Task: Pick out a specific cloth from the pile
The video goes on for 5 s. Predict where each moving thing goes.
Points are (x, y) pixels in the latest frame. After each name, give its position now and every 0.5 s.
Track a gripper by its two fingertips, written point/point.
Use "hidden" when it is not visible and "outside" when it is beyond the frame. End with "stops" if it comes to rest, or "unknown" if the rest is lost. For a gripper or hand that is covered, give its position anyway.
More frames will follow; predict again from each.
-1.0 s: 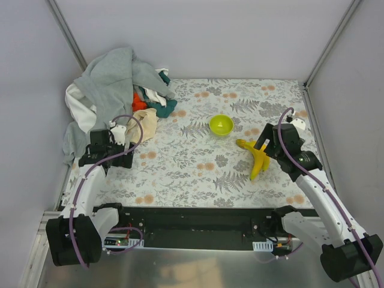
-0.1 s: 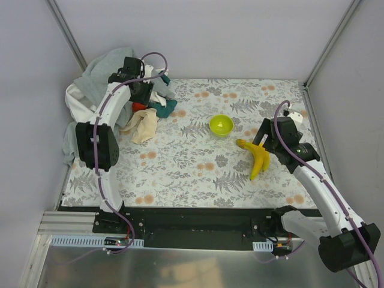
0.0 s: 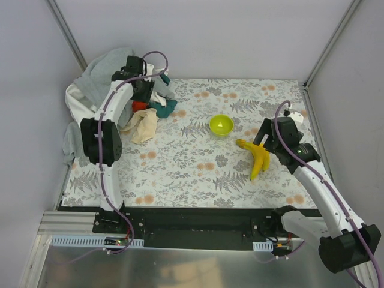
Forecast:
orange cloth: (137, 103) (137, 103) (138, 104) (132, 89) (113, 53) (181, 156) (236, 141) (238, 186) (238, 199) stops
grey sweatshirt: (108, 96) (108, 96) (108, 96) (108, 99) (103, 115) (108, 106) stops
beige cloth: (142, 125) (142, 125) (142, 125) (144, 129) (152, 133) stops
left gripper: (134, 100)/(146, 103) (128, 97)/(137, 98) (133, 101)/(138, 103) (115, 59)/(120, 59) (42, 29)/(48, 28) (191, 107)/(195, 103) (221, 114)/(225, 110) (233, 158)/(238, 156) (225, 165)/(235, 162) (188, 141)/(201, 135) (146, 130)/(158, 126)
right gripper: (255, 143)/(266, 150) (257, 143)/(269, 149) (257, 143)/(269, 149) (257, 142)/(268, 148) (256, 139)/(268, 145) (262, 138)/(274, 143) (271, 134)/(282, 142) (280, 131)/(290, 139) (278, 131)/(289, 139) (271, 132)/(283, 139) (265, 134)/(276, 141)

